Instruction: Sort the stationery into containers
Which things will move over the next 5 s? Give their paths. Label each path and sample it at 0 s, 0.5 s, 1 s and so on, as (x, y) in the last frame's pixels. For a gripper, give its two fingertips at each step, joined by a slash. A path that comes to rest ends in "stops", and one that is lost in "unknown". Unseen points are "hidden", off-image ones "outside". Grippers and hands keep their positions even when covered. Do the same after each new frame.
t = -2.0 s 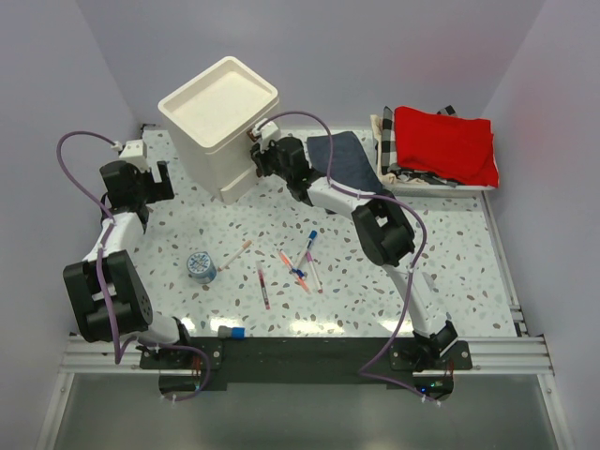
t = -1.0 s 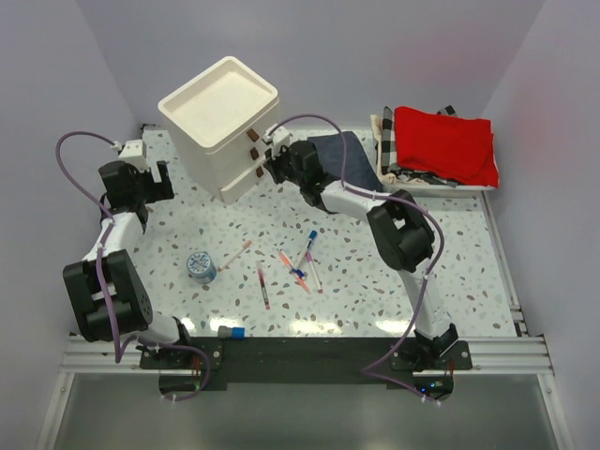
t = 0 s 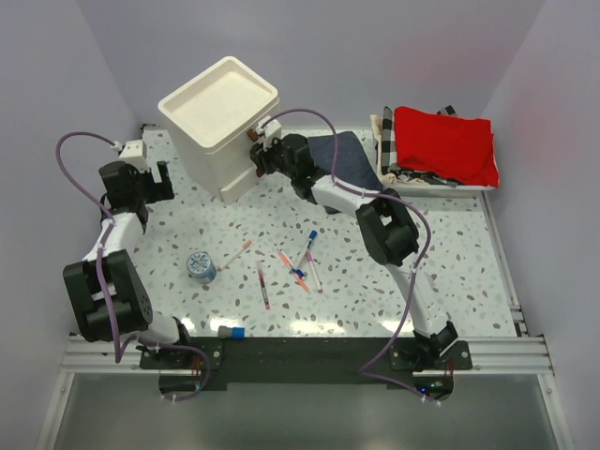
cream drawer with brown handle: (232, 152) (234, 153) (235, 154) (249, 161) (260, 167) (264, 170) stops
robot's left gripper: (138, 186)/(170, 183) (137, 187)/(169, 183) (137, 187)/(169, 183) (137, 185)/(169, 182) (138, 185)/(170, 182) (137, 183)/(169, 180) (136, 181)/(169, 179) (135, 173)/(169, 172) stops
robot's right gripper: (252, 156)/(259, 150) (252, 154)/(252, 154) (262, 162)/(262, 162) (276, 176)/(276, 176) (286, 185)/(286, 184) (292, 188)/(292, 188) (297, 204)/(308, 193) (374, 230)/(389, 210) (409, 288)/(423, 261) (410, 294)/(422, 268) (412, 296)/(422, 270)

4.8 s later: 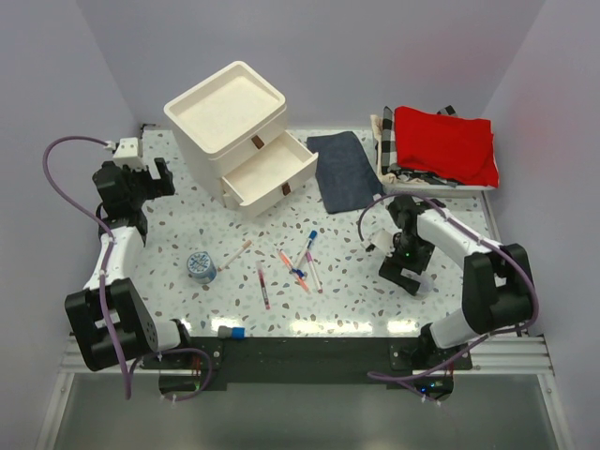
small clear jar: (420, 285) (420, 285) hidden hidden hidden hidden hidden hidden hidden (282, 160) (282, 160)
robot's left gripper: (137, 175)/(170, 173) (137, 174)/(170, 173) (139, 178)/(172, 176) (139, 178)/(172, 176) (139, 177)/(172, 175) (138, 174)/(170, 172) (136, 174)/(169, 172) (135, 176)/(168, 174) (133, 173)/(167, 171) (129, 174)/(164, 173) (107, 191)/(145, 185)
robot's right gripper: (412, 294)/(423, 267) (415, 300)/(424, 276) (415, 292)/(422, 276) (388, 209)/(398, 190) (314, 179)/(322, 159) (281, 156)/(295, 144) (277, 156)/(292, 147) (278, 162)/(293, 153) (279, 158)/(301, 146) (281, 187)/(294, 161) (256, 299)/(251, 274)

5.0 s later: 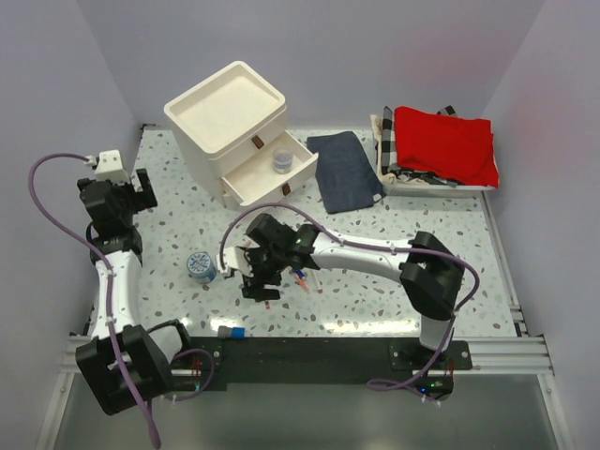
small blue and grey cylinder: (231, 332) (231, 332) hidden hidden hidden hidden hidden (258, 185) stops
robot's left gripper: (108, 191)/(145, 185) (78, 193)/(113, 178) (75, 184)/(108, 169) (76, 182)/(110, 168) (87, 178)/(121, 167) (122, 155)/(156, 157) (132, 166)/(164, 167) (114, 156)/(151, 158) (88, 152)/(124, 143) (81, 140)/(118, 132) (78, 133)/(116, 127)
robot's right gripper: (256, 299)/(251, 273) (230, 326)/(230, 301) (229, 333)/(231, 310) (231, 328)/(232, 318) (256, 252)/(259, 243) (265, 166)/(270, 159) (261, 176)/(268, 163) (266, 187)/(277, 164) (245, 284)/(230, 257) (213, 284)/(202, 253) (199, 285)/(195, 256)

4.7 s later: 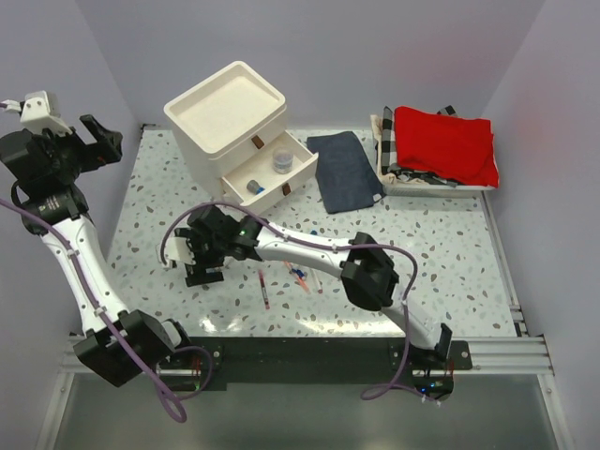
blue round tub with patterned lid: hidden hidden hidden (227, 195) (257, 165) (265, 167) (268, 172) stops
robot's left gripper: (81, 140)/(119, 133) (79, 133)/(117, 127) (82, 135)/(120, 130) (95, 147)/(130, 143) (94, 147)/(130, 144) (95, 150)/(131, 146) (95, 151)/(131, 148) (96, 153)/(132, 149) (97, 154)/(133, 150) (98, 154)/(133, 151) (101, 158)/(136, 154)
robot's right gripper: (201, 278)/(193, 248) (200, 284)/(197, 257) (204, 280)/(203, 258) (236, 155)/(245, 145) (255, 163)/(266, 164) (258, 162)/(270, 163) (260, 165)/(274, 165) (265, 159)/(282, 156) (250, 175)/(273, 163) (260, 164)/(285, 149) (252, 178)/(271, 160)

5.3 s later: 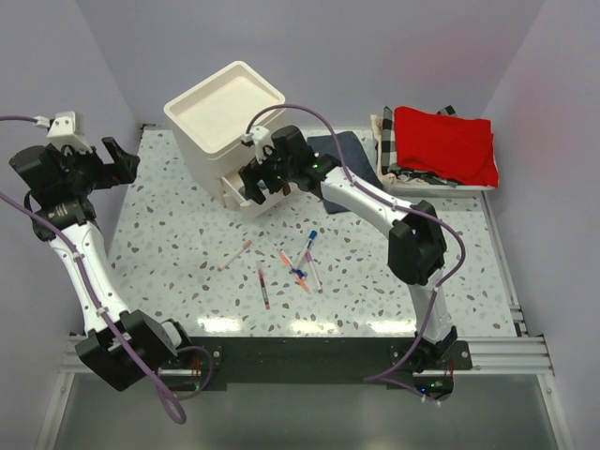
robot's left gripper: (102, 159)/(137, 156) (102, 159)/(137, 156) (103, 161)/(137, 157) (102, 158)/(136, 154) (102, 158)/(136, 154) (99, 153)/(133, 149) (98, 152)/(132, 148) (105, 163)/(139, 160) (113, 177)/(147, 173) (118, 186)/(151, 182) (122, 192)/(153, 187)
robot's right gripper: (248, 193)/(266, 173) (250, 186)/(269, 165) (249, 182)/(270, 162) (260, 177)/(279, 160) (260, 174)/(278, 163) (257, 175)/(279, 167) (272, 158)/(295, 146) (302, 191)/(309, 179) (312, 237)/(310, 214) (298, 227)/(295, 207) (279, 191)/(282, 177)

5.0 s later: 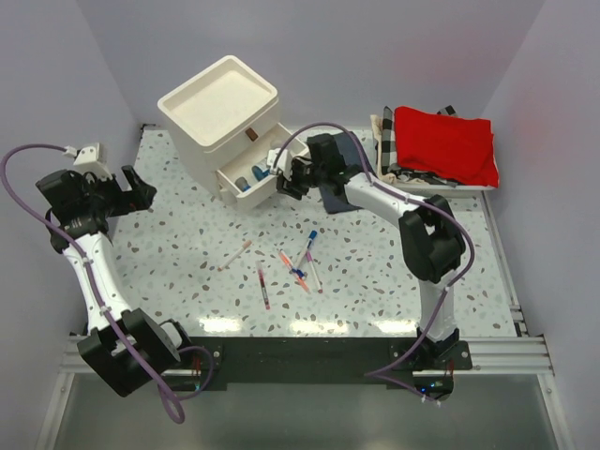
cream drawer cabinet: (220, 128) (218, 127) (216, 125) (215, 124) (215, 124) (215, 123) (215, 122) stops
cream drawer with brown handle: (262, 166) (260, 164) (258, 161) (256, 159) (256, 159) (260, 156) (267, 149) (266, 149) (261, 146) (254, 144) (241, 145)
small clear jar: (277, 151) (275, 149) (273, 146) (271, 144) (271, 144) (274, 141) (279, 134) (279, 134) (275, 131) (271, 128) hidden
small blue and grey cylinder: (243, 185) (242, 182) (241, 179) (240, 176) (240, 176) (248, 172) (262, 163) (262, 161) (260, 159) (252, 155) (239, 154)
blue round tub with patterned lid: (265, 168) (264, 165) (262, 163) (261, 160) (261, 160) (264, 156) (271, 148) (273, 146) (270, 142) (264, 139) hidden
robot's left gripper: (122, 193)/(154, 188) (120, 182)/(149, 176) (126, 122)/(145, 118) (138, 72)/(165, 74) (150, 73)/(173, 79) (163, 90)/(178, 94) (171, 98)/(175, 99) stops
robot's right gripper: (279, 190)/(281, 176) (273, 177)/(277, 165) (272, 178)/(277, 164) (271, 179)/(277, 165) (271, 176)/(279, 160) (274, 175)/(283, 159) (279, 181)/(287, 166) (293, 171)/(304, 157) (288, 156)/(300, 143) (269, 143)/(282, 131) (234, 132)/(248, 119)

